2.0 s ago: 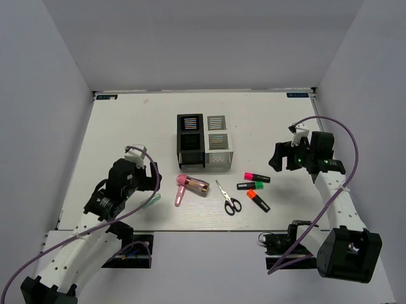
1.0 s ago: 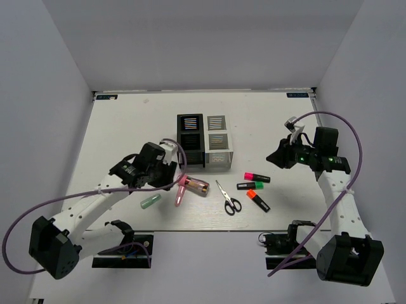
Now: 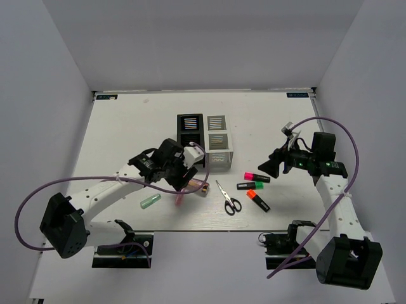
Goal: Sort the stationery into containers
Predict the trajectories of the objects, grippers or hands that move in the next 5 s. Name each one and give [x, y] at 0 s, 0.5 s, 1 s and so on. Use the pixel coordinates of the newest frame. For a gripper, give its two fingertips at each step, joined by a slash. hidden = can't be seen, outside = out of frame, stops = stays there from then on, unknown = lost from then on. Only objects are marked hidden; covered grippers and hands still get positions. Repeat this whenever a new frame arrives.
clear pencil tube with pink cap: [193, 184] [193, 184] [193, 184] [193, 184] [193, 185] hidden hidden hidden hidden hidden [180, 112]
translucent pink stick: [180, 196] [180, 196] [180, 196] [180, 196] [179, 200] [179, 203] stops
robot's left gripper: [178, 174]/[187, 185] [184, 178]/[186, 192] [187, 173]/[188, 188] [189, 175]/[190, 187] [188, 179]/[189, 189] [193, 164]/[196, 175] [187, 125]/[189, 136] [177, 104]/[179, 116] [168, 107]/[169, 118] [177, 109]/[177, 120] [176, 110]/[182, 119]
robot's right gripper: [258, 166]/[268, 156] [258, 167]/[268, 157] [258, 168]/[267, 158] [258, 169]/[267, 159] [258, 169]/[267, 160] [260, 167]/[260, 167] stops

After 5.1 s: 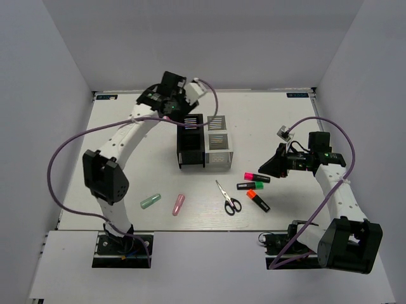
clear pencil tube with pink cap: [180, 112] [193, 103] [193, 103] [193, 105] [194, 106] [194, 108] [194, 110] [194, 110] [194, 110] [195, 111] [195, 115]
robot's left gripper: [175, 109]/[181, 117] [187, 107]/[195, 112] [192, 108]/[199, 112] [192, 110]/[198, 113] [192, 112]/[198, 116] [192, 115]/[198, 118] [192, 117]/[198, 121] stops

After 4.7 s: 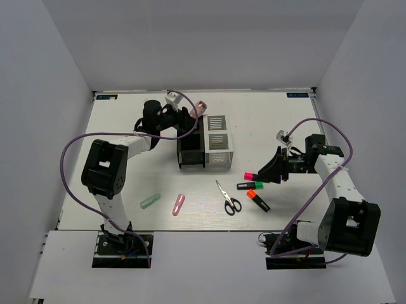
clear pencil tube with pink cap: [197, 112] [194, 117] [192, 121] [192, 121] [192, 121] [192, 121] [192, 121] [192, 121] hidden [192, 121] [192, 121]
translucent pink stick: [179, 205] [179, 205] [179, 205] [179, 205] [179, 205] [179, 205] [179, 205] [186, 179] [193, 141] [192, 133] [192, 139]
robot's left gripper: [190, 116]/[198, 121] [190, 116]/[198, 121] [181, 105]/[181, 105] [147, 182]/[160, 187] [167, 192]/[178, 199] [179, 196]/[188, 199] [180, 198]/[185, 200] [189, 187]/[194, 189] [193, 129]/[198, 131] [195, 118]/[200, 120] [191, 131]/[196, 132]
robot's right gripper: [257, 176]/[258, 172] [257, 177]/[258, 172] [258, 172]/[262, 164] [267, 151]/[282, 141] [262, 160]/[271, 156] [261, 159]/[270, 155] [261, 160]/[269, 155] [258, 162]/[262, 159] [251, 175]/[251, 175] [250, 179]/[250, 178] [249, 174]/[249, 173]

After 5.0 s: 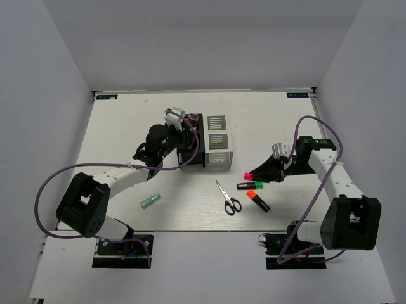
translucent green stick: [150, 201] [150, 201] [150, 201] [150, 201] [150, 201] [153, 199] hidden [192, 135] hidden [192, 151] [192, 151]
robot's left gripper: [191, 131]/[196, 133] [193, 131]/[193, 131] [159, 173]/[171, 181] [151, 198]/[160, 208] [151, 194]/[158, 201] [151, 196]/[155, 199] [175, 150]/[179, 152] [190, 123]/[194, 124] [190, 126]/[194, 127] [191, 129]/[191, 129] [153, 170]/[170, 174]
robot's right gripper: [249, 174]/[249, 173] [252, 179]/[252, 179] [257, 162]/[261, 159] [262, 159]/[262, 159] [261, 159]/[261, 159] [261, 160]/[261, 159] [258, 164]/[258, 164] [257, 164]/[257, 164] [253, 169]/[261, 161] [262, 163]/[262, 163] [256, 173]/[259, 165]

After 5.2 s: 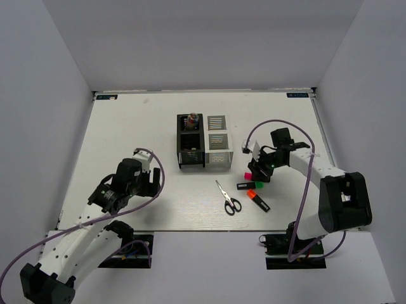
pink-capped black highlighter: [257, 177] [257, 177] [253, 167] [234, 121] [221, 111] [215, 114] [219, 127] stops
robot's left gripper: [141, 182]/[159, 186] [141, 182]/[159, 185] [141, 182]/[159, 186] [142, 183]/[160, 187] [142, 184]/[160, 188] [143, 185]/[160, 189] [143, 185]/[160, 189] [153, 187]/[157, 189] [154, 185]/[169, 190] stops
robot's right gripper: [251, 179]/[254, 170] [248, 180]/[251, 172] [250, 180]/[251, 176] [234, 108]/[237, 104] [210, 99]/[212, 97] [208, 106]/[210, 104] [209, 116]/[212, 110] [239, 130]/[240, 130] [250, 187]/[254, 181] [245, 187]/[249, 180] [247, 185]/[248, 182]

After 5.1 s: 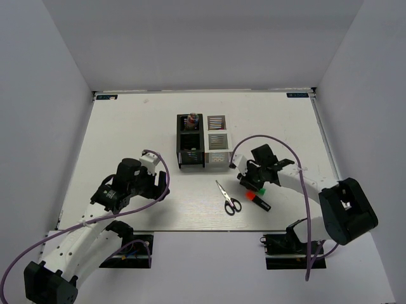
green-capped black highlighter: [252, 187] [240, 167] [215, 124] [213, 110] [213, 111] hidden hidden hidden hidden hidden hidden
orange-capped black highlighter: [258, 201] [258, 202] [258, 202] [258, 202] [258, 202] [258, 202] [258, 202] [258, 202] [258, 202] [253, 190] [239, 153]
robot's right gripper: [248, 187]/[249, 183] [232, 154]/[234, 149] [206, 125]/[208, 121] [209, 105]/[211, 102] [210, 110]/[213, 107] [219, 109]/[219, 109] [252, 184]/[256, 176] [257, 210]/[262, 199] [253, 203]/[259, 191] [252, 201]/[254, 197] [236, 156]/[238, 151]

